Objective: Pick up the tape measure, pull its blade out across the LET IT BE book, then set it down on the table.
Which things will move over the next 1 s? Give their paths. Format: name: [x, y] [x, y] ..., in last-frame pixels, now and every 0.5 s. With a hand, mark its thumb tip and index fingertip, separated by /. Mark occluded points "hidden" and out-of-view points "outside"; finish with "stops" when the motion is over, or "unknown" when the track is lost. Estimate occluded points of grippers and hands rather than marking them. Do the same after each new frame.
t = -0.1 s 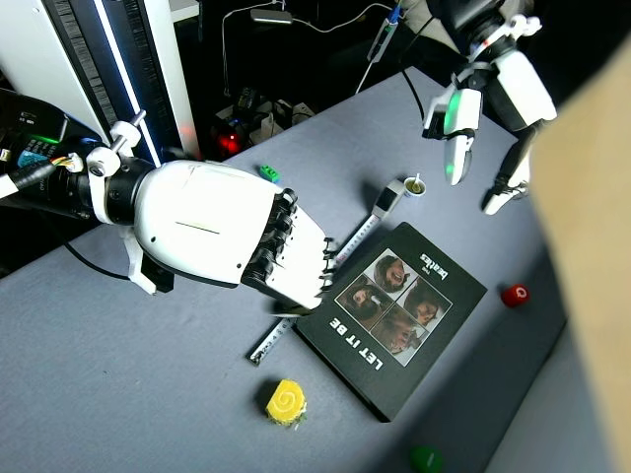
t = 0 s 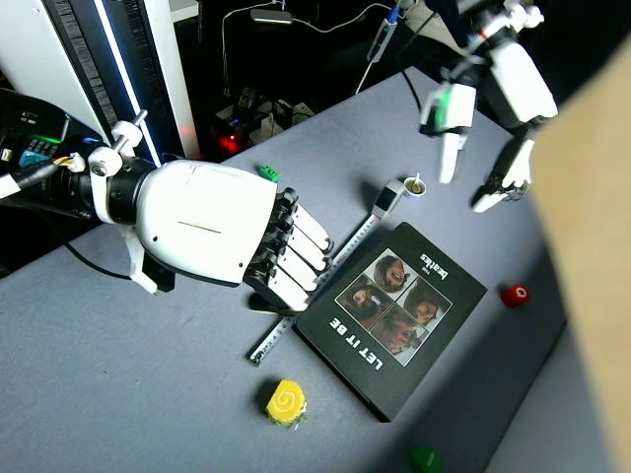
left white robot hand: [272, 229]/[330, 248] [264, 227]/[288, 236] [264, 227]/[288, 236]
right white robot hand: [445, 181]/[475, 208] [363, 177]/[388, 155] [317, 190]/[340, 169]

